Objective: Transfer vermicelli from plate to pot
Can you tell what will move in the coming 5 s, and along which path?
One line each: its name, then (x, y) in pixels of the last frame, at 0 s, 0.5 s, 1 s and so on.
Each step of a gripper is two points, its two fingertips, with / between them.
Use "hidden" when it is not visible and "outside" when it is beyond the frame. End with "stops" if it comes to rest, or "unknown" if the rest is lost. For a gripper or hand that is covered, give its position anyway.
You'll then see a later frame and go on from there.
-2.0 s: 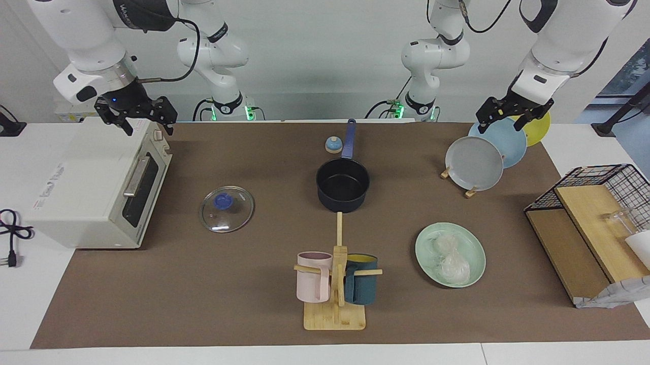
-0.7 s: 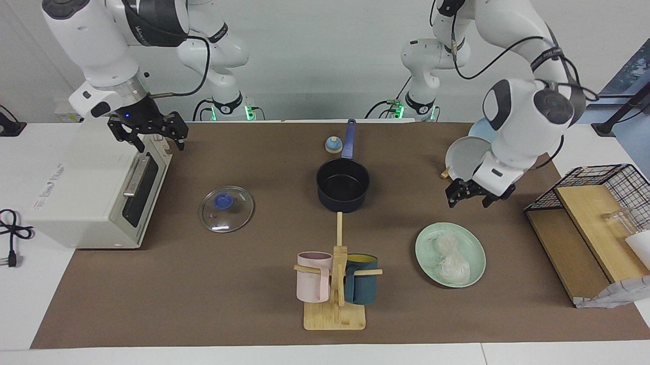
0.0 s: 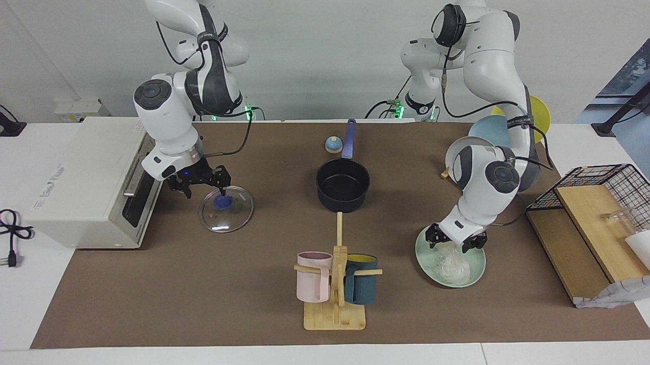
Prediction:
white vermicelli bundle: (451, 259) (451, 259) (448, 234) (407, 173) (356, 170) (343, 185) stops
glass lid with blue knob: (226, 209) (226, 209) (226, 209) (226, 209) (226, 209) (235, 206) (253, 198) (296, 183) (320, 178) (332, 178) (342, 177)
robot's left gripper: (434, 247)/(464, 250) (439, 250)/(457, 253) (446, 231)/(454, 232) (411, 149)/(419, 149) (344, 157)/(352, 157) (336, 181)/(343, 181) (336, 184)/(348, 184) (410, 155)/(441, 155) (461, 153)/(493, 152) (470, 137)/(504, 136) (472, 127)/(506, 125)
robot's right gripper: (191, 196)/(223, 194) (206, 204)/(234, 202) (211, 209)/(237, 205) (213, 209)/(236, 205) (216, 209)/(235, 206) (220, 206)/(240, 202) (242, 194)/(263, 190) (282, 183)/(303, 181) (326, 168)/(346, 167) (331, 173)/(350, 173) (335, 173)/(354, 173)

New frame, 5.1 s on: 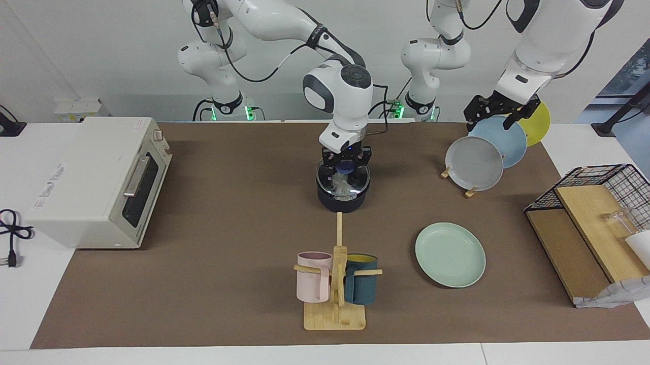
robot's right gripper: (335, 173)/(354, 173) (333, 177)/(352, 176) (336, 177)/(355, 177) (332, 177)/(358, 177) (291, 177)/(323, 178) (209, 150)/(245, 152) (146, 140)/(182, 141) (137, 145)/(174, 145) (135, 143)/(172, 142) stops

